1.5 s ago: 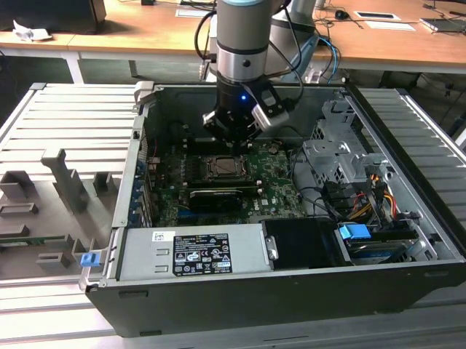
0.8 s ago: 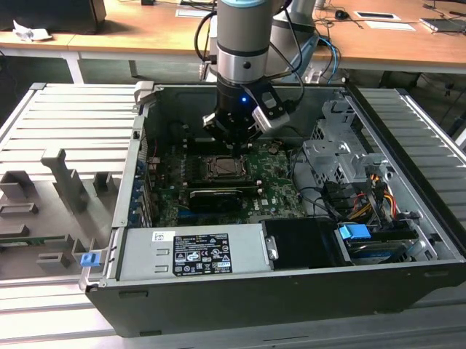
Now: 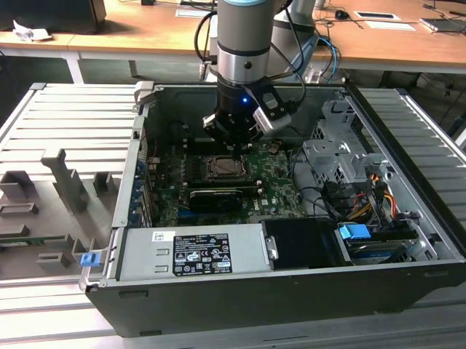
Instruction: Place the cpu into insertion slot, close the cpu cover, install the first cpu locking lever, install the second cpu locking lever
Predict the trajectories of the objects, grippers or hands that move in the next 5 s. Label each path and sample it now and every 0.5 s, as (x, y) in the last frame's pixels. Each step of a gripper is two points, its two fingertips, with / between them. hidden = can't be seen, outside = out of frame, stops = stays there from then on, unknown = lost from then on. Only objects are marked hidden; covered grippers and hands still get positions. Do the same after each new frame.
gripper: (236, 160)/(235, 160) (234, 164)/(234, 164) (235, 167)/(234, 167) (235, 170)/(234, 170) (234, 173)/(234, 173) (234, 175)/(234, 175) (230, 173)/(230, 173) (226, 175)/(226, 175) (223, 173)/(222, 173) stops

